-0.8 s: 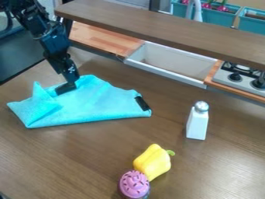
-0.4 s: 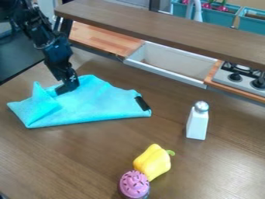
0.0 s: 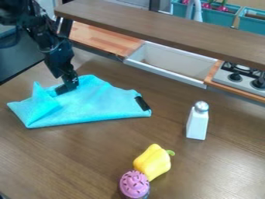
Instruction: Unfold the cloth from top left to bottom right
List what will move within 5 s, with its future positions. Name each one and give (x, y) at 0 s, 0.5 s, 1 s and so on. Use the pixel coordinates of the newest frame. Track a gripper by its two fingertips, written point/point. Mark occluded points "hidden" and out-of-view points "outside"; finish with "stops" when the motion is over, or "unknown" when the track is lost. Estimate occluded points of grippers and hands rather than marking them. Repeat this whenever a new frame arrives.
black robot gripper: (72, 90)/(56, 78) (74, 94)/(58, 79) (74, 97)/(58, 82) (74, 95)/(58, 79) (71, 91)/(62, 83) (68, 89)/(65, 86) (70, 83)/(64, 80) (70, 89)/(58, 79) (70, 93)/(56, 80) (69, 93)/(60, 85) (67, 91)/(65, 89)

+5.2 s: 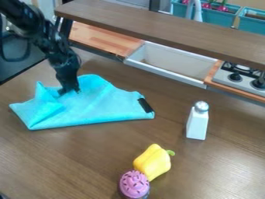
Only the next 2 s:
turquoise cloth: (82, 104) (81, 104) (82, 107) (83, 110) (84, 113)
black robot gripper: (68, 92)/(65, 90) (71, 93)/(68, 91) (66, 118)/(64, 115) (49, 129)/(46, 126) (37, 137)/(34, 133)

